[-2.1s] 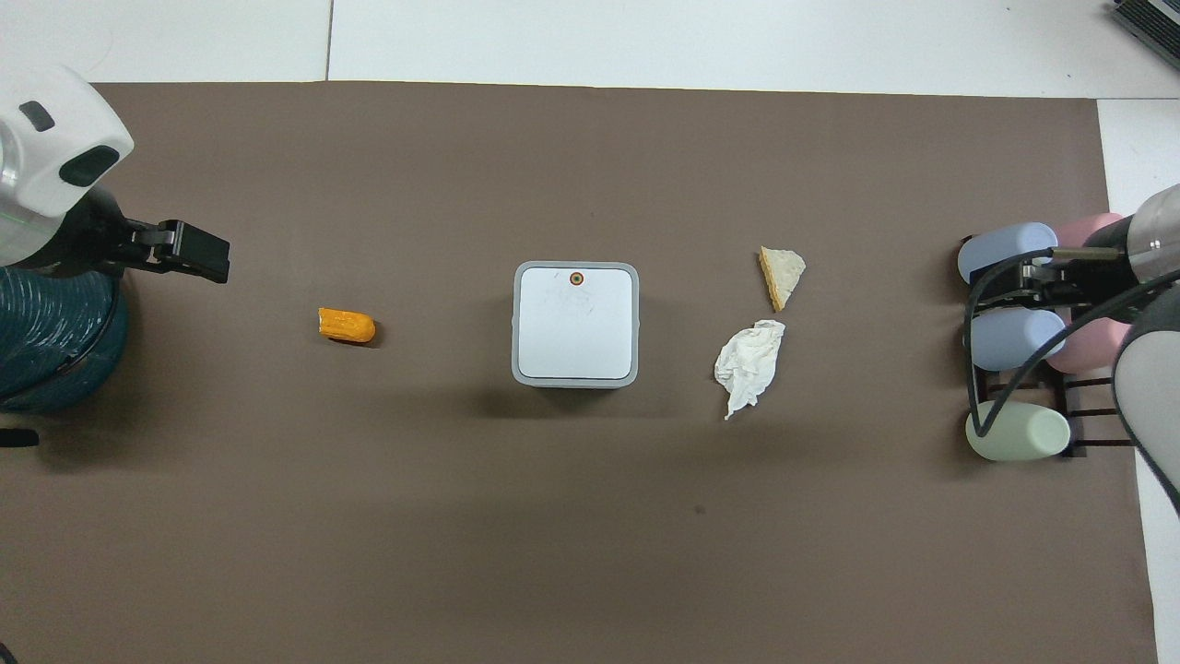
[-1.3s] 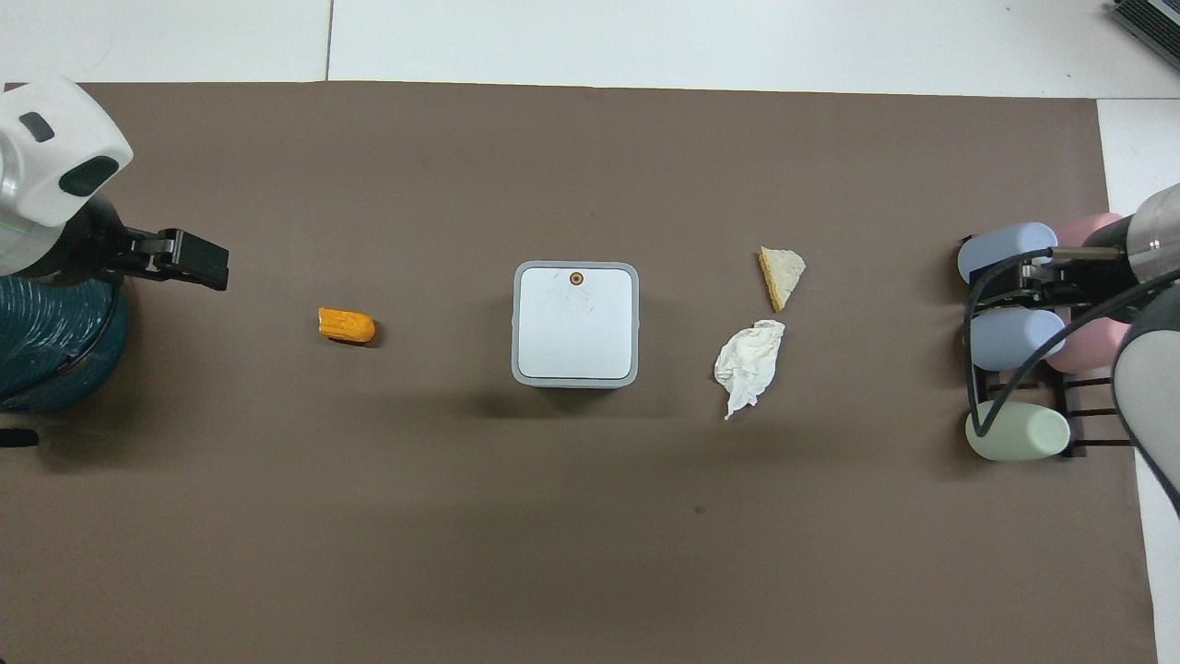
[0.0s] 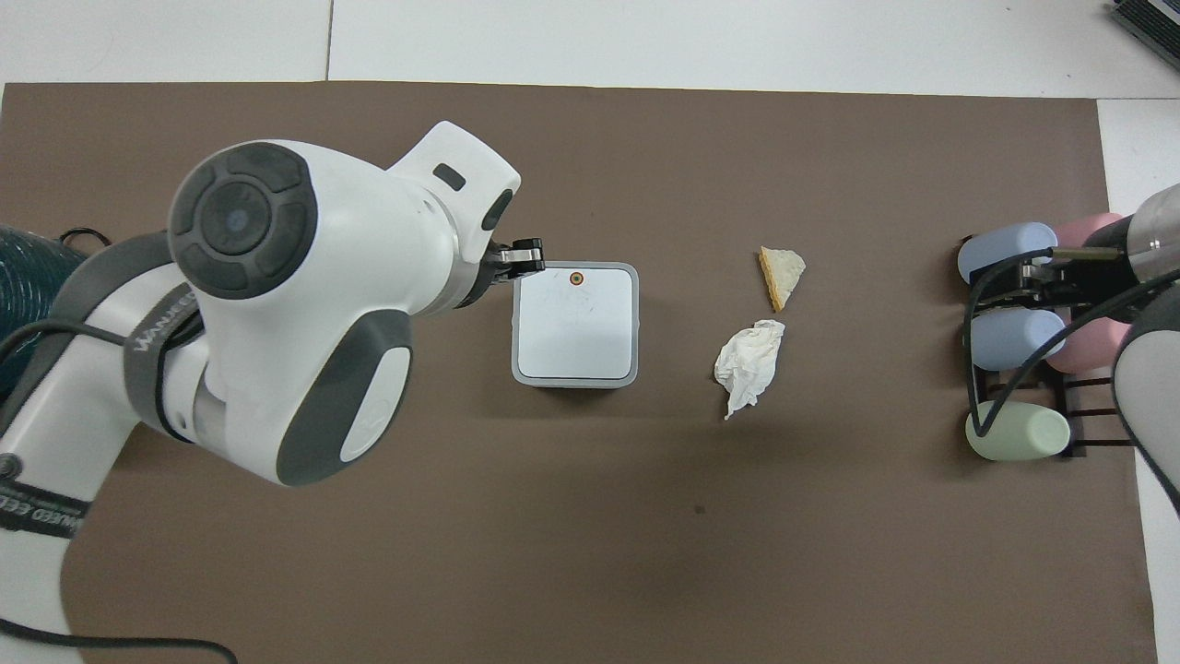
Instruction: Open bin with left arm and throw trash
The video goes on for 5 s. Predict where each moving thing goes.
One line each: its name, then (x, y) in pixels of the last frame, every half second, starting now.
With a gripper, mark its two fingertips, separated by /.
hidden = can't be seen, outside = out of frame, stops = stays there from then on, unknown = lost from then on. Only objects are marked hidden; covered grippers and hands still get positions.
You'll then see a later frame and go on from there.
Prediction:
white bin lid: (575, 325) (575, 325) (575, 325) (575, 325) (575, 344) (575, 367) stops
bread wedge: (780, 277) (780, 277) (780, 277) (780, 277) (780, 277) (780, 277) (784, 270) (791, 258) (753, 237) (676, 227) (624, 247)
robot's left gripper: (504, 266)/(503, 266) (548, 265)/(547, 265) (570, 286)/(569, 286) (582, 289)/(581, 289) (531, 281)/(530, 282) (399, 223)/(395, 223) (353, 223)/(289, 231) (347, 288)/(278, 294) (373, 313)/(309, 316) (381, 315)/(318, 318) (374, 324)/(330, 325)
robot's right gripper: (1072, 310)/(975, 303) (1072, 310)/(975, 303) (1073, 311)/(976, 303) (1078, 302)/(982, 293) (937, 268)/(860, 264) (837, 297)/(773, 293) (795, 313)/(759, 312) (778, 302)/(776, 301) (745, 283)/(743, 282) (649, 276)/(647, 275) (595, 296)/(594, 295)

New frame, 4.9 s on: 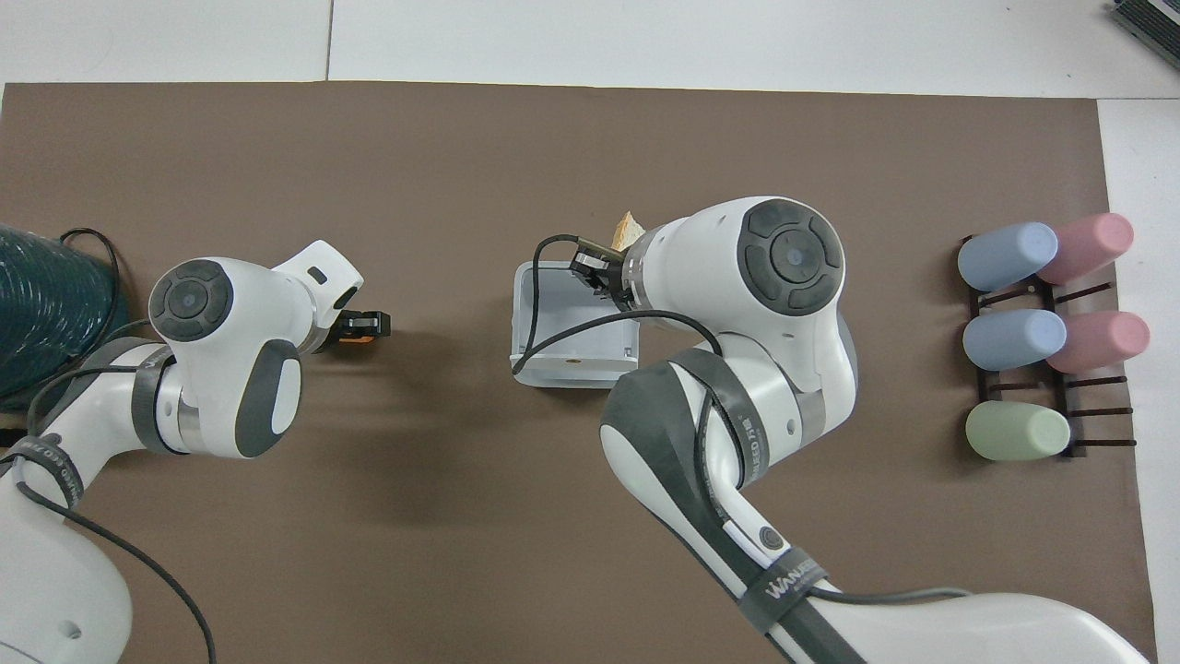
orange corn piece: (350, 328) (343, 313) (357, 278) (438, 285) (531, 312) hidden hidden hidden hidden hidden hidden
bread wedge: (632, 242) (590, 273) (561, 322) (549, 343) (549, 343) (549, 343) (549, 343) (549, 343) hidden hidden hidden
crumpled white tissue: hidden (749, 365) hidden hidden (749, 365) (749, 365) (750, 367) (753, 348) (759, 317) (761, 307) (760, 305)
robot's left gripper: (375, 323)/(330, 325) (370, 309)/(323, 310) (358, 257)/(305, 261) (470, 277)/(416, 287) (570, 305)/(517, 316) (585, 301)/(511, 317) (588, 294)/(512, 311) (595, 281)/(520, 299) (616, 291)/(545, 305) (637, 300)/(568, 313) (646, 299)/(576, 313)
robot's right gripper: (605, 290)/(603, 289) (561, 320)/(559, 319) (590, 329)/(542, 299) (680, 292)/(619, 249) (768, 329)/(705, 296) (781, 352)/(722, 324) (777, 364)/(737, 349) (755, 343)/(754, 342) (769, 304)/(767, 303) stops

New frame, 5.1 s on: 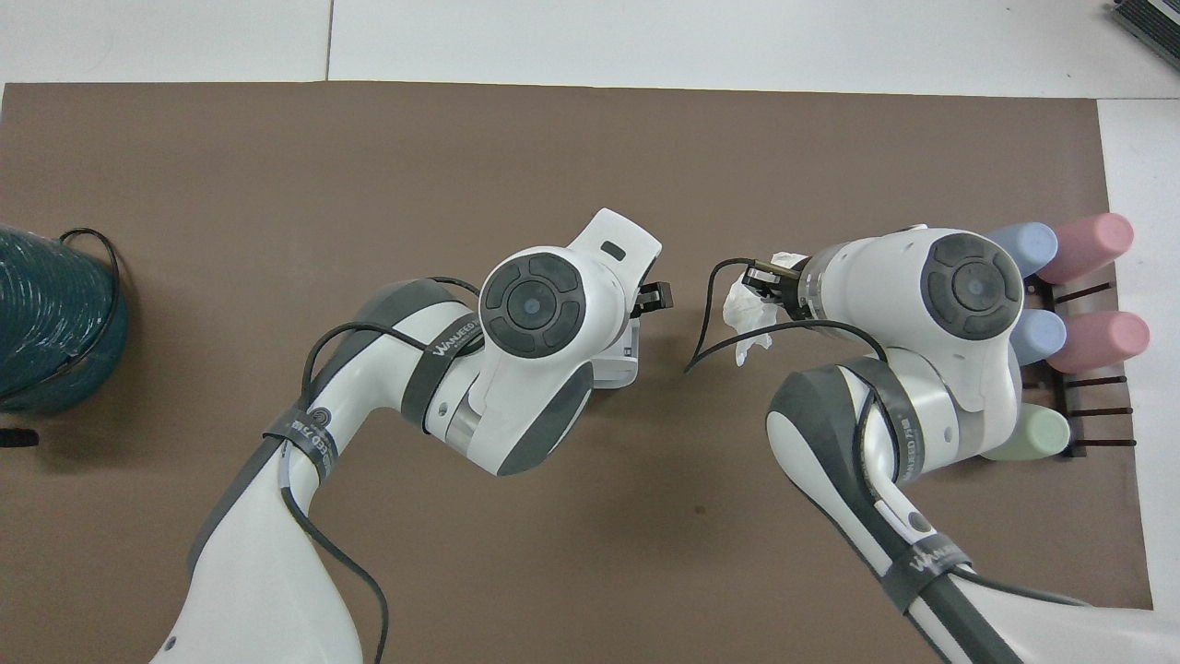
crumpled white tissue: (760, 304) (737, 277) (637, 272) (579, 310) (596, 326) stops
robot's left gripper: (645, 296)/(574, 311) (526, 264)/(446, 286) (332, 231)/(236, 237) (223, 238)/(118, 237) (227, 246)/(122, 244) (229, 284)/(128, 283) stops
robot's right gripper: (768, 295)/(767, 295) (756, 263)/(754, 261) (659, 258)/(657, 257) (597, 289)/(595, 288) (618, 309)/(569, 276) (702, 276)/(638, 234) (886, 262)/(810, 230) (1046, 293)/(957, 273) (1052, 319)/(959, 302) (1065, 325)/(972, 314) (1060, 325)/(967, 322)

